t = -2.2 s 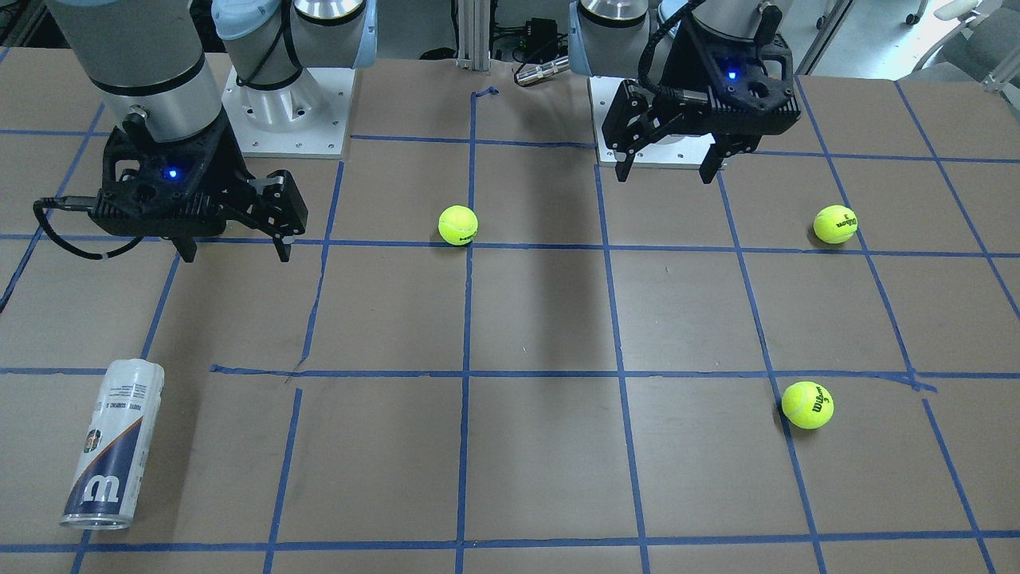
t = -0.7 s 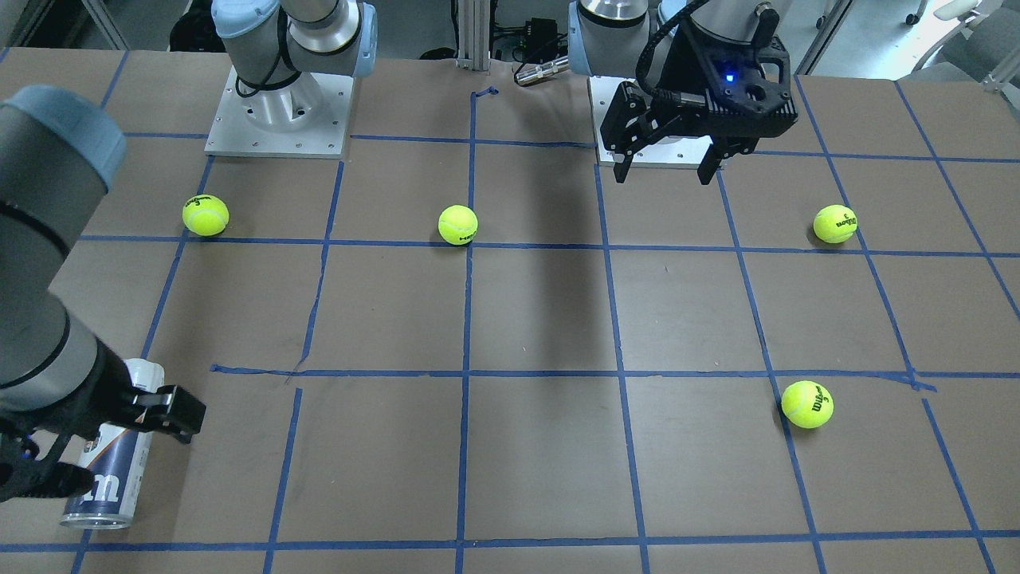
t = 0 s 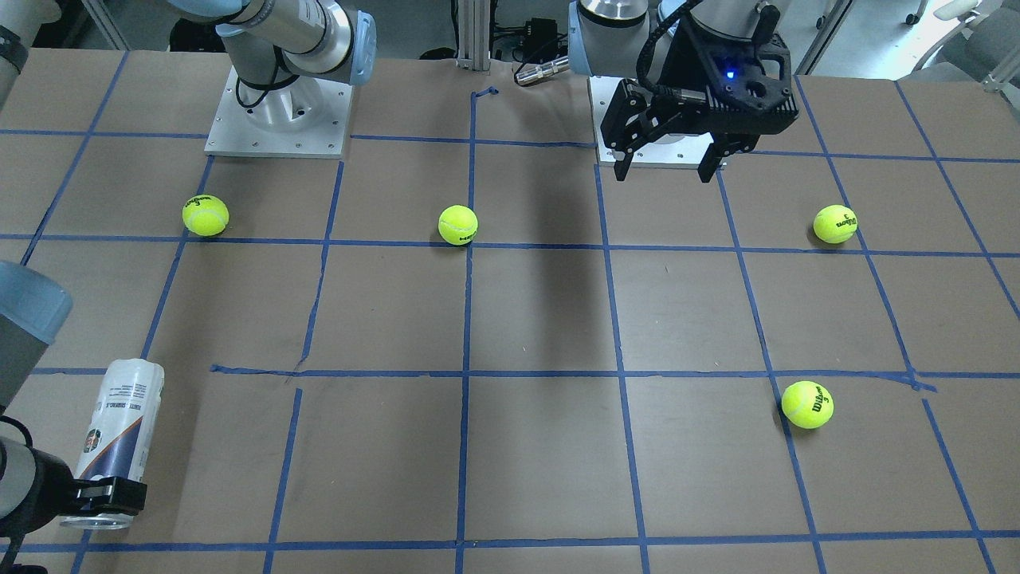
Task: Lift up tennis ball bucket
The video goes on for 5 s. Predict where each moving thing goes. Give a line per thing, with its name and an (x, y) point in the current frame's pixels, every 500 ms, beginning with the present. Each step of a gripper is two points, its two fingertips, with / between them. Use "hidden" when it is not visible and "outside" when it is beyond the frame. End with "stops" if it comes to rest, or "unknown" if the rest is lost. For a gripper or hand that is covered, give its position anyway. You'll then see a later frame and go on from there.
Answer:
clear tennis ball can: (115, 443) (115, 443) (115, 443) (117, 442) (185, 430) (287, 413) (384, 402) (454, 399) (479, 397) (503, 395) (515, 394)
robot's right gripper: (134, 507)/(52, 513) (135, 501)/(60, 512) (138, 502)/(70, 513) (135, 501)/(77, 510) (199, 494)/(138, 513) (359, 428)/(310, 466) (455, 407)/(427, 453) (524, 386)/(519, 432) (543, 369)/(550, 414) (559, 360)/(567, 405) (561, 356)/(565, 413)

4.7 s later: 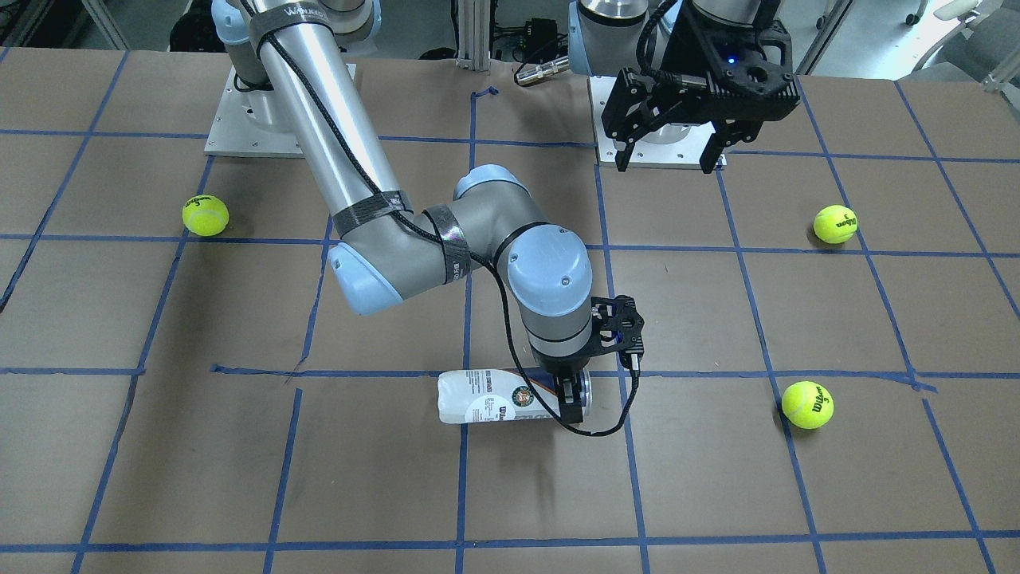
clear tennis ball can: (515, 394) (515, 394) (515, 394) (515, 394) (515, 394) (515, 394) (512, 391) (504, 386) (496, 380) (514, 384) (532, 391)
robot's left gripper: (699, 170)/(621, 171) (699, 169)/(621, 170) (693, 178)/(616, 179) (636, 257)/(570, 247) (631, 343)/(577, 338) (603, 366)/(556, 361) (577, 376)/(537, 370) (536, 373)/(530, 372) (513, 361)/(511, 361) (503, 346)/(500, 346) (531, 357)/(528, 356)
robot's right gripper: (564, 352)/(571, 407) (544, 369)/(543, 429) (464, 366)/(432, 431) (347, 344)/(278, 392) (304, 215)/(217, 246) (287, 168)/(197, 194) (252, 187)/(167, 206) (247, 190)/(163, 209) (251, 193)/(169, 213) stops

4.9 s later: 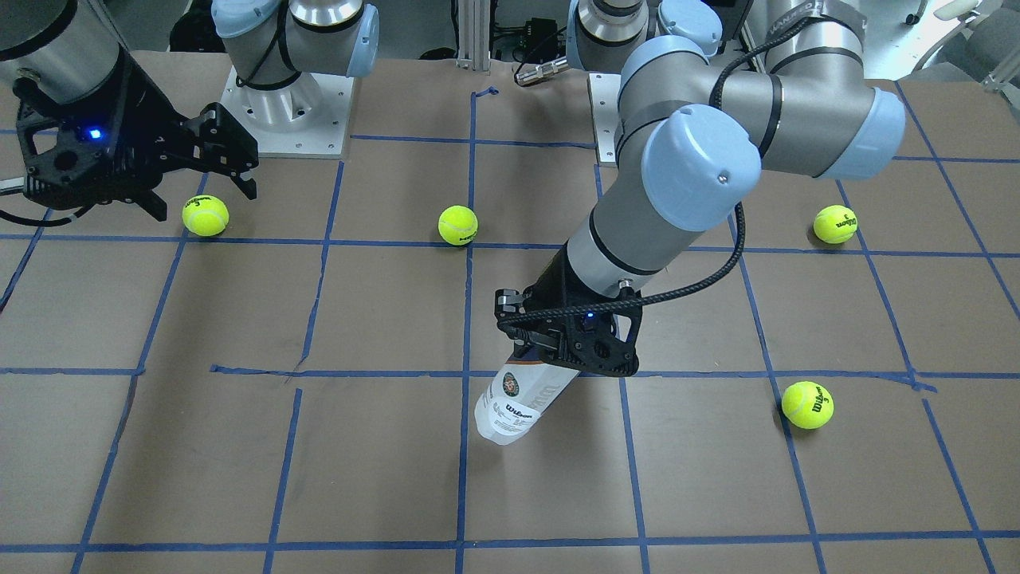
clear tennis ball can: (529, 387) (542, 401) (555, 415) (562, 416) stops
robot's left gripper: (523, 353)/(520, 353) (548, 364)/(545, 364) (551, 382)/(548, 382) (550, 386)/(547, 385) (552, 375)/(549, 375) (553, 378)/(543, 377) (577, 377)/(515, 369) (581, 344)/(504, 332) (596, 234)/(514, 220) (628, 174)/(548, 163) (695, 185)/(611, 178)

